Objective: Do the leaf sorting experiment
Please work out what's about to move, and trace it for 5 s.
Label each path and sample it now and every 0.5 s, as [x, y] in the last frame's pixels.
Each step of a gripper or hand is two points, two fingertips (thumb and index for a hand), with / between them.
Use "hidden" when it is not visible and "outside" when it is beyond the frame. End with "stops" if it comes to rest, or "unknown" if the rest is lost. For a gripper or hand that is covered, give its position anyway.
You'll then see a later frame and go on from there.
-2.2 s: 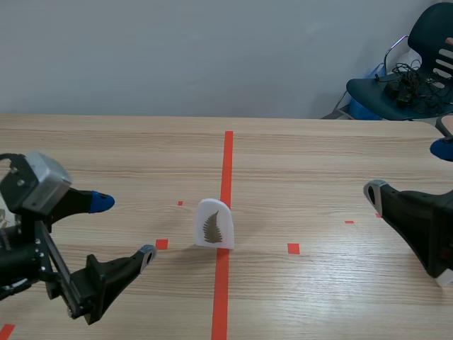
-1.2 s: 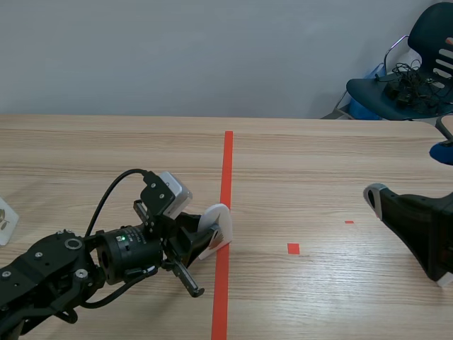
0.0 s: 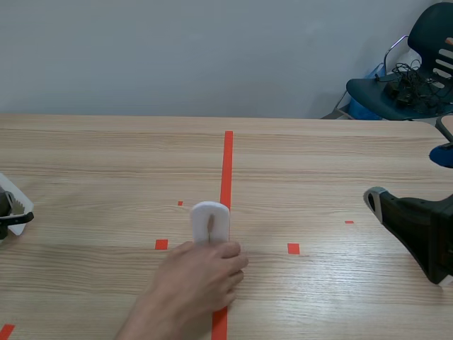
white tile with fern leaf: [10, 204] [3, 219] stops
tall white tile with slender leaf: [211, 234] [231, 220] [232, 221] [232, 221] [232, 222] [231, 224] [231, 226] [300, 223] [386, 218] [417, 222] [429, 223]
human hand: [191, 244]/[239, 246] outside outside outside outside outside outside outside outside [203, 234]/[245, 228] outside
robot's left gripper: outside/[0, 198] outside/[7, 200] outside/[51, 120] [53, 188]/[94, 221] [54, 186]/[98, 215] [54, 186]/[98, 216] [51, 185]/[96, 213] stops
robot's right gripper: [377, 186]/[441, 152] [377, 186]/[441, 152] [377, 185]/[441, 151] [377, 185]/[442, 151] [343, 224]/[393, 192] [232, 250]/[272, 211] [233, 237]/[242, 229] [273, 194]/[277, 190] [386, 229]/[391, 227] [415, 229]/[420, 229] [418, 230]/[452, 231]

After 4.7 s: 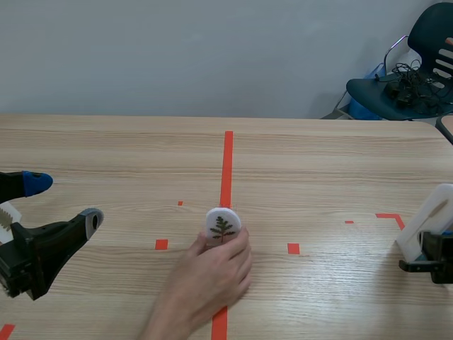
white tile with branched leaf: [223, 227] [225, 227] [226, 227] [226, 227] [226, 227] [226, 227] [226, 227] [228, 204] [92, 200] [19, 208] [18, 213]
white tile with broad lobed leaf: hidden hidden hidden hidden hidden hidden hidden hidden hidden [120, 322] [199, 246]
human hand: [203, 234]/[245, 228] outside outside outside outside outside outside outside outside [91, 325]/[147, 322] [174, 252]/[226, 246]
robot's left gripper: [51, 184]/[96, 212] [51, 184]/[96, 212] [50, 170]/[96, 198] [52, 173]/[97, 202] [118, 212]/[154, 252] [186, 221]/[217, 257] [216, 219]/[234, 236] [228, 215]/[229, 215] [57, 161]/[59, 160] [5, 209]/[6, 209] outside/[32, 171]
robot's right gripper: [431, 233]/[437, 233] [411, 213]/outside [432, 102]/outside [364, 172]/[426, 144] [355, 177]/[416, 146] [355, 179]/[416, 148] [350, 181]/[412, 155] [351, 186]/[412, 159] stops

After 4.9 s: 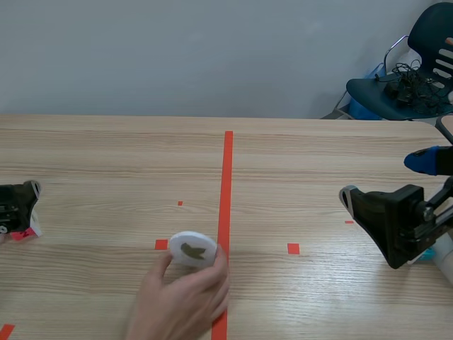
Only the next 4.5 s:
white tile with broad lobed leaf: [193, 250] [222, 229] [222, 229] [222, 229] [218, 233] [262, 215] [346, 225] [383, 242] [384, 246] [386, 249]
human hand: [169, 254]/[219, 246] [193, 246]/[256, 245] outside outside outside outside outside outside outside outside
robot's left gripper: outside/[30, 186] [34, 102]/[80, 137] [52, 150]/[92, 183] [52, 150]/[92, 183] [52, 150]/[92, 183] [52, 149]/[92, 182] [52, 148]/[92, 181] [51, 146]/[91, 178] stops
robot's right gripper: [351, 186]/[412, 159] [351, 186]/[412, 159] [350, 181]/[411, 155] [265, 218]/[313, 186] [205, 241]/[236, 220] [240, 212]/[244, 209] [376, 225]/[381, 224] [385, 243]/[390, 242] [373, 189]/[407, 186] [321, 177]/[388, 152]

